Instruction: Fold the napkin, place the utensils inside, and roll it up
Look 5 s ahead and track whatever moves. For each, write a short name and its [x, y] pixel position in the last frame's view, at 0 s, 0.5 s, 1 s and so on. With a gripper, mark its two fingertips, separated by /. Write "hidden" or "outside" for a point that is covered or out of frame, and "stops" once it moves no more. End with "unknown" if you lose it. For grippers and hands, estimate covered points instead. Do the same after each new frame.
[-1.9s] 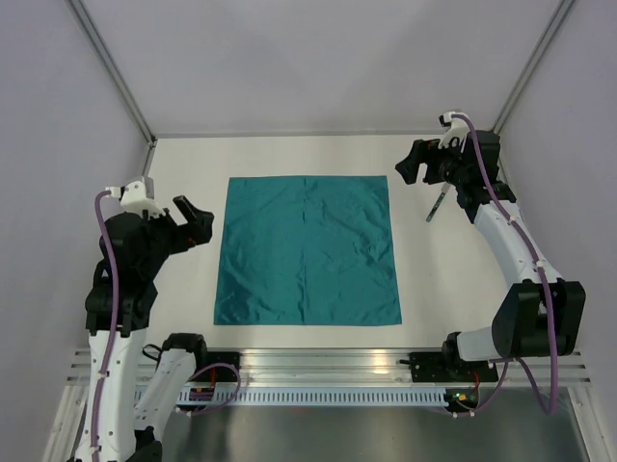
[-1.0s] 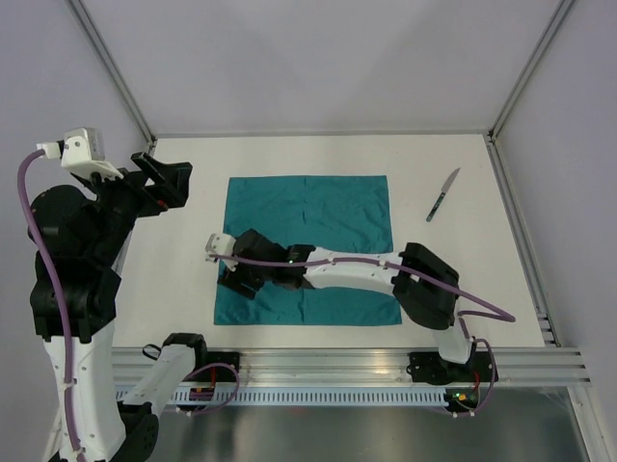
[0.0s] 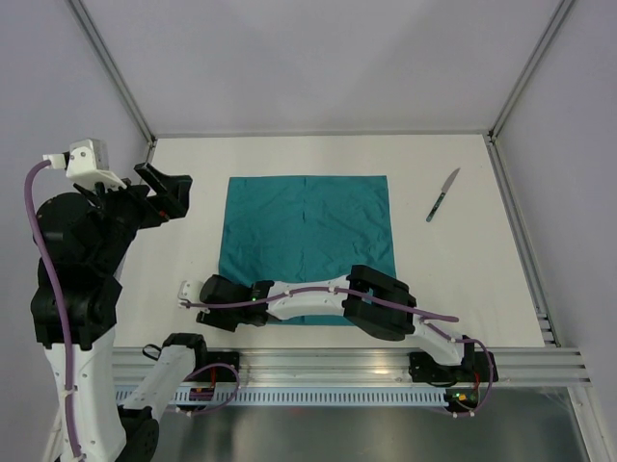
teal cloth napkin: [308, 251] [308, 251] [308, 250] [312, 246] [320, 238] [327, 232] [333, 228] [337, 226] [339, 225] stops
robot's left gripper: [150, 184]/[188, 175] [151, 187]/[189, 178] [149, 188]/[187, 179] [155, 191]/[192, 182] [165, 189]/[201, 181] [171, 188]/[206, 181] [174, 187]/[209, 181] [175, 186]/[210, 180] [177, 187]/[211, 181] stops
robot's right gripper: [220, 320]/[225, 304] [223, 313]/[223, 313] [216, 307]/[216, 307] [234, 269]/[234, 269] [285, 218]/[285, 218] [316, 197]/[316, 197] [342, 187]/[342, 187] [359, 181]/[359, 181] [372, 176]/[372, 176] [377, 173]/[377, 173] [381, 173]/[381, 173]

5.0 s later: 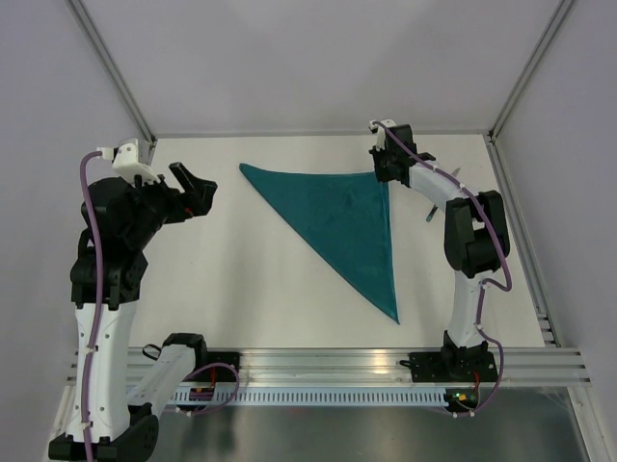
knife with green handle: [443, 194] [443, 194] [443, 194] [443, 194] [443, 194] [439, 193] [438, 194] [421, 206] [369, 207] [329, 224] [307, 227]
robot's left gripper: [180, 189]/[214, 183] [180, 188]/[214, 182] [181, 189]/[215, 182] [185, 194]/[218, 188] [200, 199]/[230, 194] [202, 197]/[231, 193] [202, 197]/[231, 193] [202, 198]/[231, 194] [200, 194]/[229, 190] [195, 194]/[226, 189] [195, 196]/[225, 190]
robot's right gripper: [381, 173]/[381, 173] [384, 176]/[384, 176] [386, 175]/[386, 175] [395, 171]/[413, 168] [437, 185]/[451, 186] [434, 196]/[447, 197] [441, 197]/[441, 197] [431, 203]/[431, 203] [374, 208]/[374, 208] [331, 229]/[331, 229] [311, 228]/[311, 228]

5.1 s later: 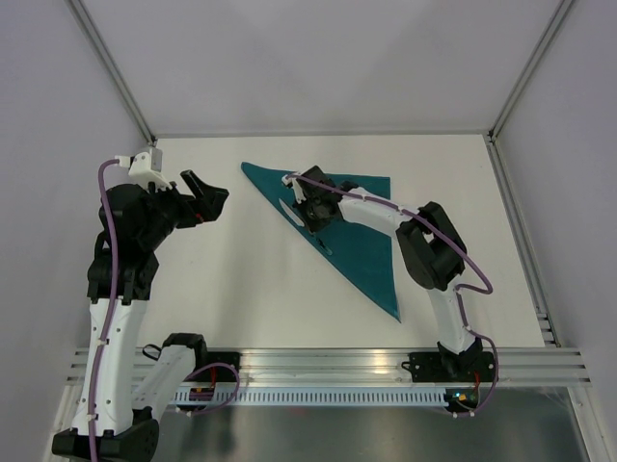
robot's left gripper: [195, 196]/[225, 191] [195, 196]/[225, 191] [194, 196]/[224, 190] [194, 196]/[224, 190] [252, 195]/[280, 203] [338, 263]/[359, 290] [380, 305]/[390, 334] [390, 310]/[397, 334] [391, 309]/[396, 324] [394, 314]/[394, 314] [394, 311]/[394, 311]
robot's right gripper: [310, 229]/[310, 229] [309, 231]/[309, 231] [309, 231]/[309, 231] [305, 232]/[310, 228] [337, 192]/[345, 189] [438, 186]/[447, 188] [434, 188]/[443, 189] stops

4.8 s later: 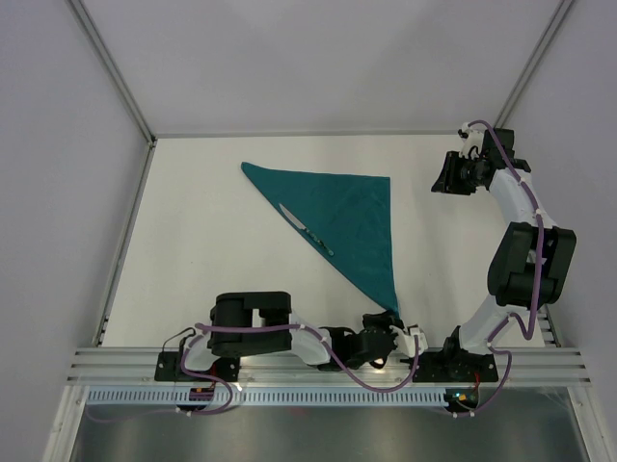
teal cloth napkin: [343, 223] [343, 223] [343, 223] [343, 223] [343, 223] [341, 221] [334, 210] [330, 207] stops
robot's left gripper: [393, 312]/[393, 312] [397, 303]/[401, 316] [395, 307]/[399, 326] [399, 310]/[400, 316] [401, 312]/[401, 312] [399, 276]/[399, 276] [332, 210]/[332, 210] [309, 207]/[309, 207] [300, 204]/[300, 204] [296, 202]/[296, 202] [293, 199]/[293, 199]

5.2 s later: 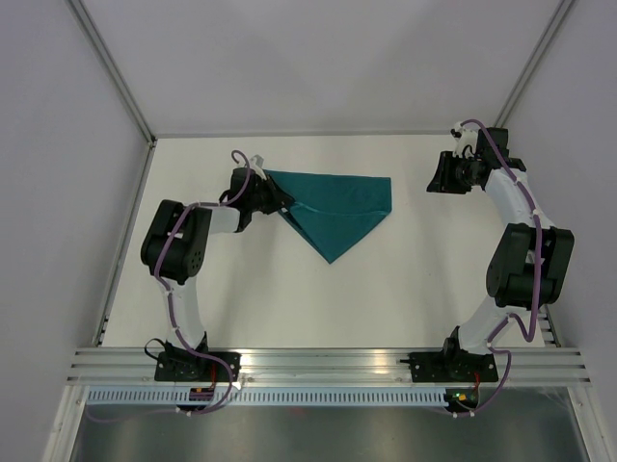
teal cloth napkin: [328, 205] [328, 205] [328, 205] [328, 205] [328, 205] [328, 205] [328, 207] [331, 208] [335, 210] [339, 214] [345, 219]
robot's left gripper: [291, 200]/[293, 199] [264, 191]/[276, 183] [244, 185]/[257, 175] [244, 182]/[255, 173] [247, 179]/[248, 177] [246, 182]/[246, 182] [240, 183]/[240, 183] [285, 177]/[285, 177] [300, 198]/[300, 198] [315, 225]/[315, 225] [333, 243]/[333, 243]
robot's right gripper: [429, 189]/[437, 189] [428, 189]/[436, 189] [428, 189]/[436, 190] [428, 189]/[436, 190] [428, 189]/[436, 190] [428, 189]/[436, 190] [426, 191]/[434, 191] [417, 194]/[425, 194] [411, 196]/[419, 195] [407, 197]/[415, 196] [401, 199]/[409, 197]

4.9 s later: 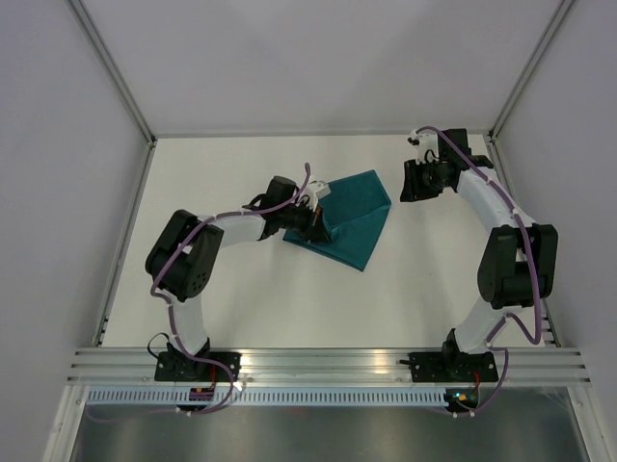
robot's left gripper: [331, 240]/[331, 240] [344, 254]/[344, 254] [351, 260]/[355, 264] [357, 256]/[364, 265] [300, 206]/[313, 207] [283, 234]/[293, 233] [283, 238]/[294, 237] [283, 239]/[294, 238] [270, 216]/[284, 213] [259, 181]/[277, 178] [253, 181]/[272, 178]
robot's right gripper: [402, 199]/[410, 197] [396, 202]/[404, 200] [392, 206]/[400, 204] [391, 210]/[398, 208] [397, 222]/[404, 219] [395, 241]/[401, 238] [382, 244]/[388, 239] [375, 246]/[381, 241] [386, 228]/[398, 217] [347, 248]/[352, 231] [331, 268]/[334, 250]

